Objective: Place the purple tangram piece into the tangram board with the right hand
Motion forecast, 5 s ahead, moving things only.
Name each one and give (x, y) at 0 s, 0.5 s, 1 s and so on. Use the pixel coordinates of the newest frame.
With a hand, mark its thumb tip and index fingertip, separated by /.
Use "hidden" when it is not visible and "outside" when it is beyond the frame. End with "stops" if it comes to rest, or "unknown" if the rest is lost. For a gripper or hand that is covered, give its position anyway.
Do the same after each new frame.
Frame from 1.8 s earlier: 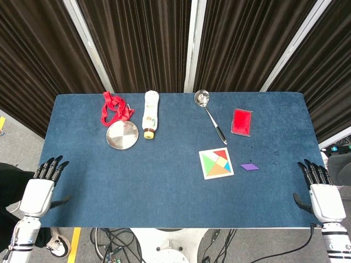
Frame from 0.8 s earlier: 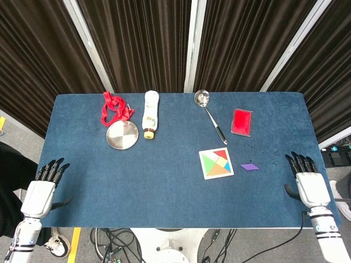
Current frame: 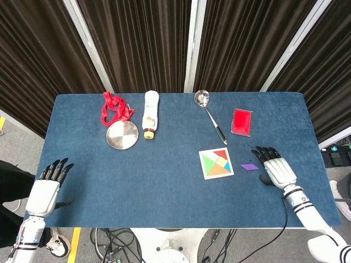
purple tangram piece: (250, 167) (250, 167) (250, 167) (250, 167) (250, 168) (250, 169) (250, 168) (241, 160) (224, 153) (211, 156) (212, 154)
left hand: (75, 198)/(73, 164) (75, 198)/(74, 164) (75, 198)/(74, 164) (75, 199)/(74, 165) (75, 199)/(74, 165) (76, 199)/(75, 165) (75, 199)/(74, 165) (74, 200)/(72, 166) (71, 199)/(69, 165) stops
right hand: (260, 175)/(252, 150) (257, 176)/(248, 155) (254, 175)/(247, 157) (253, 174)/(248, 162) (253, 174)/(249, 164) (253, 173)/(250, 166) (253, 172)/(250, 165) (245, 165)/(241, 157) (230, 159)/(225, 150) (214, 160)/(211, 152) (215, 158)/(211, 150)

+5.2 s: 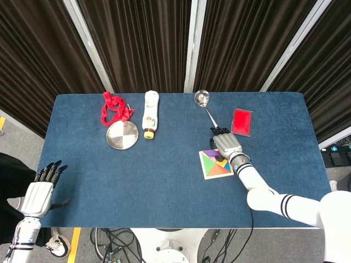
right hand: (216, 157)/(212, 150) (214, 158)/(210, 151) (213, 158)/(210, 151) (213, 157)/(208, 146) (215, 153)/(207, 146) (211, 155)/(202, 151) (211, 156)/(204, 155) (212, 156)/(206, 155) (214, 155)/(206, 152) (218, 153)/(209, 146) (218, 153)/(209, 148)

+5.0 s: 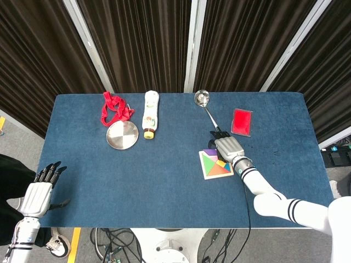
right hand: (218, 153)/(210, 148) (216, 155)/(207, 151) (217, 154)/(208, 149) (225, 154)/(217, 149) (224, 155)/(216, 151) (221, 156)/(213, 152) (217, 157)/(208, 154) (220, 161)/(214, 159) (222, 162)/(216, 161) (223, 161)/(217, 159) (223, 160)/(217, 158)

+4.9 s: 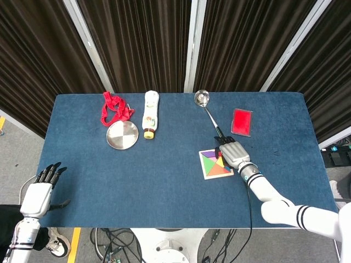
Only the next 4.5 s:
right hand: (223, 160)/(217, 158) (224, 160)/(218, 158) (218, 159)/(211, 157) (213, 158)/(206, 157) (216, 157)/(208, 155) (218, 158)/(207, 150) (218, 159)/(207, 149) (219, 158)/(208, 151) (233, 159)/(223, 144) (251, 162)/(243, 138)

